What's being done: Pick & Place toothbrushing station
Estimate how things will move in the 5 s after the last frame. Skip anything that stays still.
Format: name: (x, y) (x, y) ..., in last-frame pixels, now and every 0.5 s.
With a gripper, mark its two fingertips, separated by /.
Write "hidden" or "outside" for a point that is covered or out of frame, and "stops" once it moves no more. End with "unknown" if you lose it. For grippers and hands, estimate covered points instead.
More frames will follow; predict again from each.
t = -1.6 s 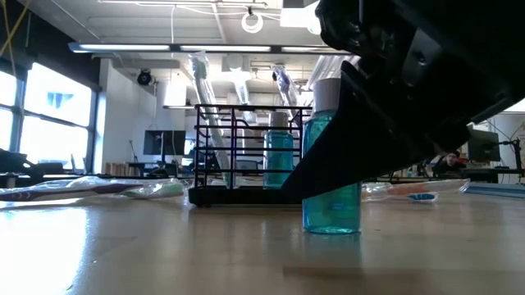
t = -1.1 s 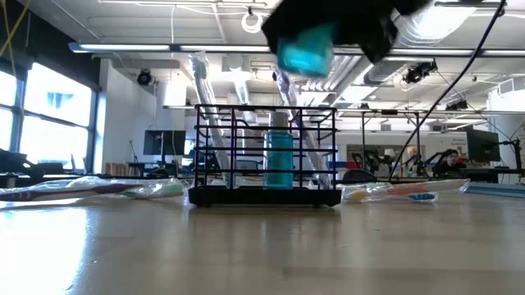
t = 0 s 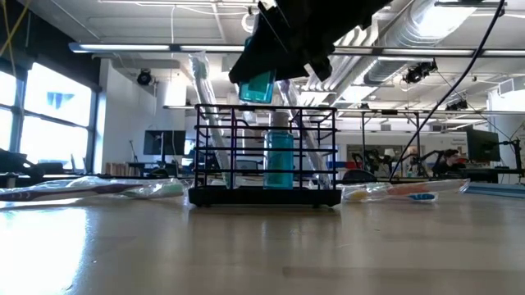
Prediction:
blue mouthwash bottle: (260, 62) hidden hidden hidden (345, 15) (344, 19) (341, 25) (354, 25) (352, 26) (354, 28) (359, 27)
robot's right gripper: (236, 78)/(241, 81) (244, 37)/(248, 44) outside outside (307, 7)/(307, 20) (315, 27)/(314, 37) (303, 35)/(303, 43) (308, 37)/(308, 45) (308, 39)/(308, 48) (311, 42)/(310, 50) (312, 47)/(312, 54)

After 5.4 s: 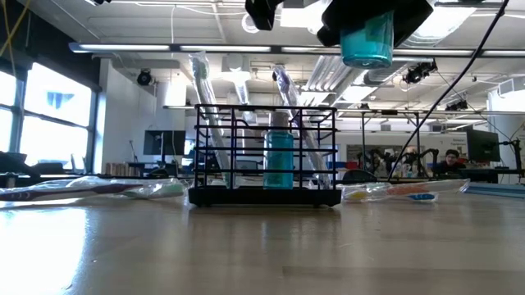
blue mouthwash bottle: (367, 25) (367, 22) (367, 22) (368, 16) (361, 7) hidden hidden hidden hidden hidden hidden
robot's right gripper: (312, 44)/(311, 51) (313, 38)/(311, 53) (321, 45)/(319, 57) (333, 27)/(328, 42) (363, 20)/(341, 61) (370, 20)/(355, 71) outside outside outside outside outside

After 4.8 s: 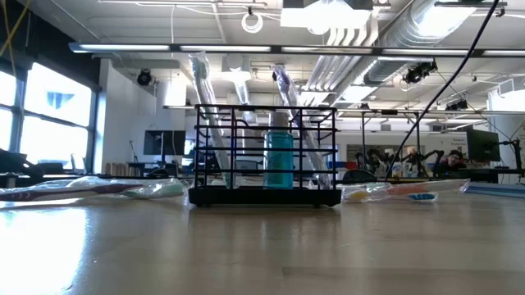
blue mouthwash bottle: hidden hidden hidden hidden hidden hidden hidden hidden (242, 20) (243, 35) (246, 59)
robot's left gripper: outside outside outside outside outside outside outside outside outside (264, 54)/(255, 52) (260, 59)/(251, 57)

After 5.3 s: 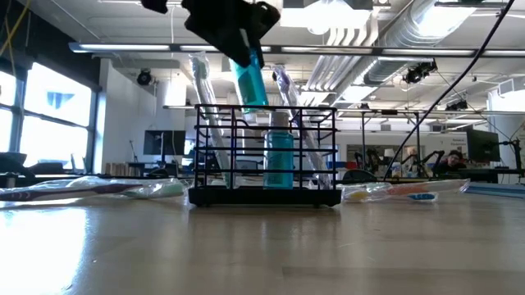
blue mouthwash bottle: (247, 74) (250, 93) (247, 95) (247, 95) (251, 93) (255, 91) (260, 90) (261, 93) (256, 98) (255, 98) (256, 110)
robot's left gripper: (262, 68)/(253, 67) (265, 88)/(256, 87) (261, 90)/(253, 88) (261, 91)/(253, 89) (256, 99)/(249, 96) (261, 101)/(256, 98) (276, 86)/(271, 82) (272, 97)/(269, 93) (271, 97)/(269, 93) (269, 98)/(268, 93) (269, 103)/(270, 98)

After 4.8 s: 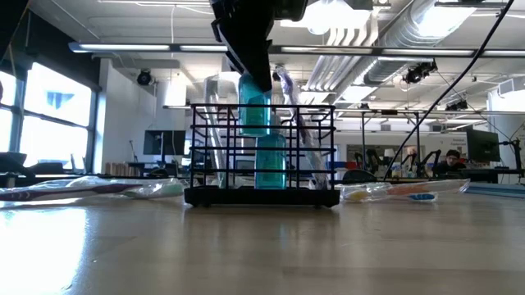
blue mouthwash bottle: (255, 98) (258, 129) (252, 143) (252, 151) (250, 152) (249, 152) (248, 152) (248, 152) (250, 151) (254, 151) (255, 151)
blue mouthwash bottle: (271, 154) (270, 154) (278, 153) stops
robot's left gripper: (268, 98)/(269, 93) (268, 127)/(268, 124) (268, 136)/(269, 134) (264, 149)/(264, 147) (265, 148)/(266, 146) (264, 149)/(264, 147) (264, 148)/(264, 146) (264, 148)/(264, 146) (266, 142)/(265, 139) (267, 134)/(267, 127) (267, 131)/(267, 124)

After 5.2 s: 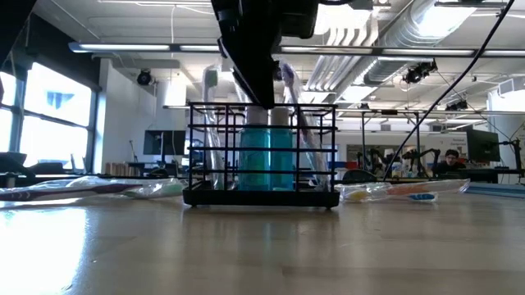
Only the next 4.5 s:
robot's left gripper: (271, 120)/(270, 112) (275, 95)/(275, 83) (266, 53)/(267, 36) (239, 88)/(231, 81) (263, 100)/(263, 100) (260, 111)/(260, 111) (262, 111)/(262, 111) (265, 110)/(265, 110) (265, 110)/(265, 110) (257, 121)/(257, 121)

